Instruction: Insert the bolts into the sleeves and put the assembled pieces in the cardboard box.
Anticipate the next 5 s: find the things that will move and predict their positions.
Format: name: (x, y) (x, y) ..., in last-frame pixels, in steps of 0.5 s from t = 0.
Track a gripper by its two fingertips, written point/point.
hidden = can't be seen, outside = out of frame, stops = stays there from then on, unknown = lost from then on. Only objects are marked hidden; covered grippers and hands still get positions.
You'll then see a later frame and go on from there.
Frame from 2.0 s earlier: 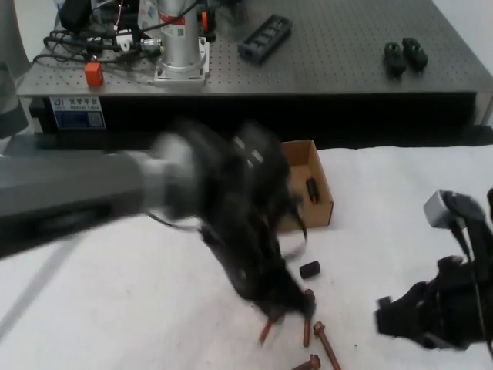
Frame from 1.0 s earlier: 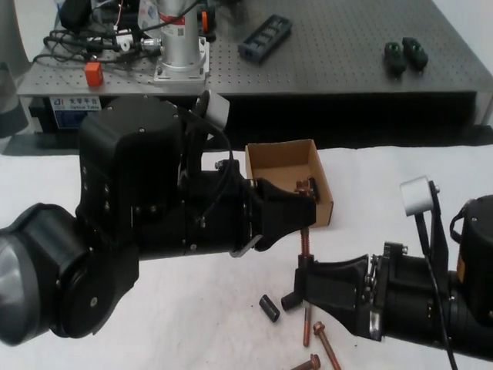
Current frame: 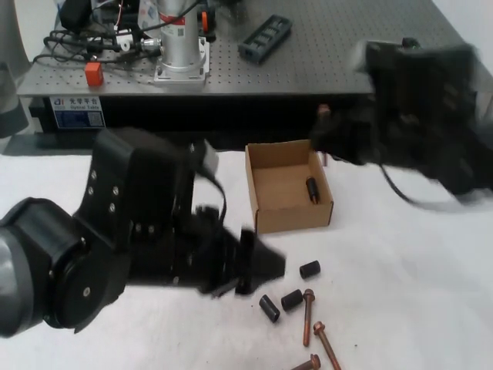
copper bolt: (324, 134) (302, 187) hidden (293, 190) (293, 190) hidden hidden hidden (293, 190) stops
black sleeve: (324, 128) (300, 181) hidden (290, 187) (290, 187) hidden hidden hidden (290, 187) stops
copper bolt: (301, 367) (301, 367) (301, 367) (293, 362) (220, 335) (177, 289) (173, 262) (215, 212) (276, 167) (277, 175) (277, 168)
black sleeve: (269, 308) (269, 308) hidden (269, 308) (269, 308) (270, 310) (273, 316) hidden (279, 308) (277, 240) (279, 210)
left gripper: (284, 267)/(275, 259) (250, 357)/(232, 349) (301, 368)/(282, 363) (303, 368)/(294, 357) (230, 336)/(220, 327) (183, 293)/(173, 285) (180, 264)/(171, 255) (227, 205)/(220, 194) (287, 152)/(283, 140) (290, 156)/(286, 146) (290, 155)/(286, 143)
right gripper: (313, 142)/(318, 132) (294, 183)/(304, 180) (311, 113)/(330, 107) (337, 149)/(355, 147) (321, 228)/(340, 224) (276, 291)/(291, 282) (272, 315)/(284, 305) (286, 269)/(294, 263) (273, 329)/(276, 315) (267, 257)/(270, 245) (267, 225)/(271, 213)

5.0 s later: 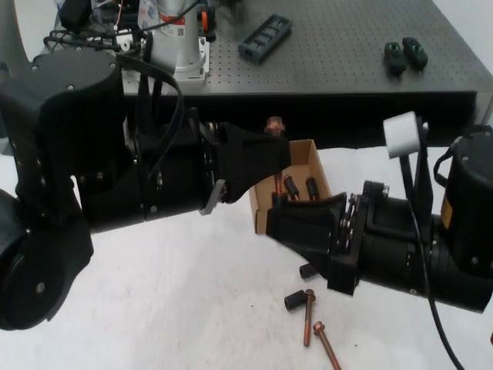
black sleeve: (290, 187) (290, 187) (290, 187) hidden (300, 186) hidden hidden hidden (300, 186) stops
copper bolt: (277, 168) (308, 103) (304, 134) (292, 192) hidden hidden hidden hidden (271, 207) stops
black sleeve: (279, 210) (309, 111) (303, 128) (290, 187) hidden hidden hidden hidden (267, 206) stops
copper bolt: (327, 348) (327, 348) (327, 348) (327, 348) (327, 348) (327, 348) (327, 348) (327, 348) (327, 346) (322, 306) (304, 160)
black sleeve: (295, 300) (295, 300) (295, 300) (295, 300) (295, 300) (295, 300) (287, 297) (245, 274) (179, 268) (198, 256) (264, 244)
left gripper: (290, 155)/(286, 143) (293, 174)/(287, 162) (278, 224)/(270, 213) (263, 288)/(251, 278) (295, 306)/(271, 297) (304, 303)/(284, 287) (292, 306)/(276, 294) (248, 280)/(239, 272) (183, 274)/(174, 266) (203, 265)/(195, 257) (272, 264)/(270, 250)
right gripper: (267, 225)/(271, 213) (297, 122)/(302, 110) (295, 133)/(303, 126) (287, 180)/(303, 177) (312, 156)/(332, 153) (356, 223)/(375, 222) (366, 259)/(386, 262) (346, 317)/(367, 316) (321, 358)/(338, 353) (316, 306)/(326, 301) (296, 155)/(301, 144)

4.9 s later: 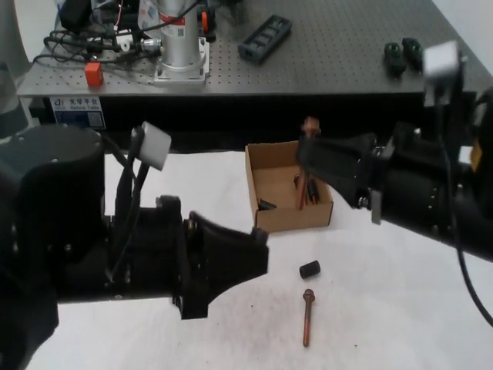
copper bolt: (306, 163) (297, 152) (293, 170) (285, 198) (277, 227) (288, 143) (294, 174) (291, 193) (282, 203) stops
black sleeve: (260, 243) (281, 247) (282, 237) (280, 224) (279, 210) (288, 135) (293, 168) (289, 189) (280, 203) stops
copper bolt: (307, 317) (307, 317) (307, 317) (307, 317) (307, 317) (307, 317) (307, 317) (307, 317) (307, 317) (314, 323) (369, 330)
left gripper: (267, 262)/(265, 248) (290, 271)/(289, 255) (291, 258)/(289, 244) (292, 242)/(289, 228) (293, 227)/(290, 212) (294, 140)/(286, 133) (299, 170)/(289, 166) (265, 172)/(249, 168) (206, 153)/(181, 148) (208, 197)/(192, 193) (233, 234)/(220, 227)
right gripper: (298, 157)/(303, 146) (289, 144)/(293, 132) (286, 159)/(290, 146) (287, 172)/(295, 160) (288, 186)/(300, 173) (383, 180)/(393, 170) (393, 220)/(404, 213) (364, 260)/(379, 256) (308, 300)/(328, 299) (307, 313)/(322, 308) (358, 323)/(371, 316)

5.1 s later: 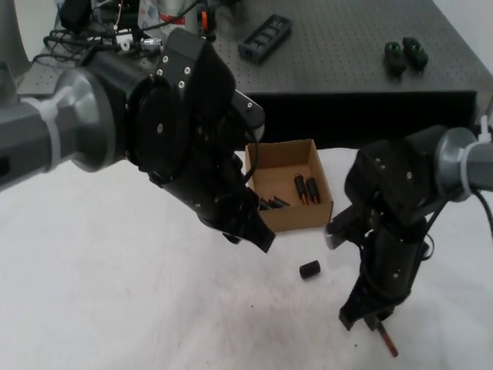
copper bolt: (382, 331) (384, 340) (401, 329) (413, 325) (414, 330) (411, 333) (393, 311) (364, 201) (333, 120) (327, 117) (322, 132)
black sleeve: (310, 270) (310, 270) (310, 270) (310, 270) (310, 271) (310, 274) (307, 271) (279, 236) (314, 206) (312, 184) (308, 181)
left gripper: (239, 241)/(226, 234) (239, 241)/(226, 234) (270, 260)/(256, 254) (295, 272)/(281, 264) (314, 274)/(298, 259) (314, 281)/(303, 268) (310, 278)/(300, 268) (283, 242)/(271, 235) (323, 216)/(320, 203) (323, 197)/(320, 183) (320, 194)/(317, 181)
right gripper: (371, 325)/(383, 318) (377, 345)/(389, 338) (396, 333)/(407, 328) (407, 328)/(418, 323) (408, 333)/(420, 328) (404, 335)/(416, 330) (386, 314)/(397, 309) (356, 207)/(363, 198) (322, 127)/(328, 115) (317, 123)/(323, 110) (314, 139)/(320, 125)

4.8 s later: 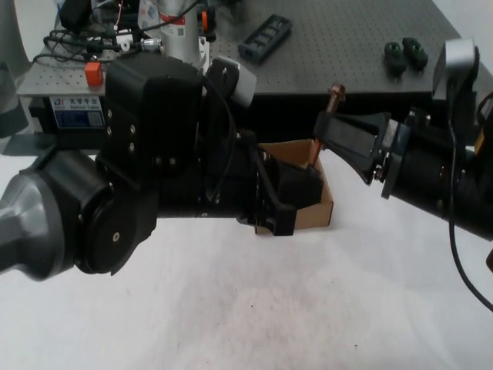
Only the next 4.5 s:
copper bolt: (324, 126) (320, 140) (304, 124) (287, 103) (293, 153) (291, 187) (292, 189) stops
black sleeve: (309, 180) (306, 182) (298, 142) (288, 94) (292, 145) (290, 182) (290, 185) stops
left gripper: (320, 193)/(318, 180) (318, 196)/(316, 182) (308, 153)/(303, 141) (297, 103)/(289, 92) (297, 150)/(287, 146) (297, 182)/(283, 180) (237, 160)/(220, 156) (169, 163)/(152, 154) (117, 265)/(108, 250) (101, 345)/(94, 331)
right gripper: (315, 133)/(321, 119) (312, 148)/(318, 134) (352, 139)/(359, 126) (398, 127)/(407, 113) (405, 145)/(414, 160) (405, 145)/(414, 160) (414, 178)/(420, 189) (418, 228)/(423, 236) (415, 306)/(422, 313) (417, 346)/(425, 351)

